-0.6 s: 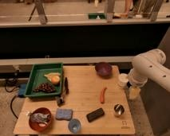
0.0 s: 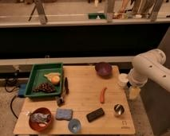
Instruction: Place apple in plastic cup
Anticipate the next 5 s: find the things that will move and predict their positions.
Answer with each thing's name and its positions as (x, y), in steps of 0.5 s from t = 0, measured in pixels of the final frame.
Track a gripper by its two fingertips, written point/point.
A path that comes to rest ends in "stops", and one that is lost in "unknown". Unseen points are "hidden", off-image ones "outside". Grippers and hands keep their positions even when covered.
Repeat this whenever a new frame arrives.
robot's right gripper: (131, 98)/(126, 79) (131, 98)/(126, 79) (130, 98)/(125, 79) (121, 96)/(115, 77) (113, 94)/(105, 76) (106, 92)/(98, 75) (99, 90)/(90, 73) (94, 89)/(85, 72) (88, 87)/(80, 71) (82, 86)/(74, 70) (76, 85)/(67, 70)

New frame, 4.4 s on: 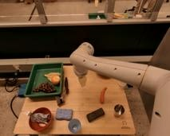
robot's right gripper: (82, 86)/(74, 71) (77, 85)/(69, 70) (74, 84)/(65, 70) (71, 84)/(62, 69) (68, 83)/(59, 69) (67, 83)/(58, 69) (65, 82)/(56, 69) (63, 82)/(53, 69) (60, 82)/(51, 70) (59, 83)/(49, 71) (56, 82)/(48, 72)

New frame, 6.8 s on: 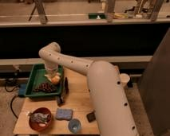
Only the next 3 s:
robot's right gripper: (54, 83)/(47, 73) (56, 84)/(48, 71) (56, 84)/(50, 72) (57, 84)/(51, 71) (57, 85)/(52, 72) (56, 85)/(52, 73) (56, 86)/(52, 73)

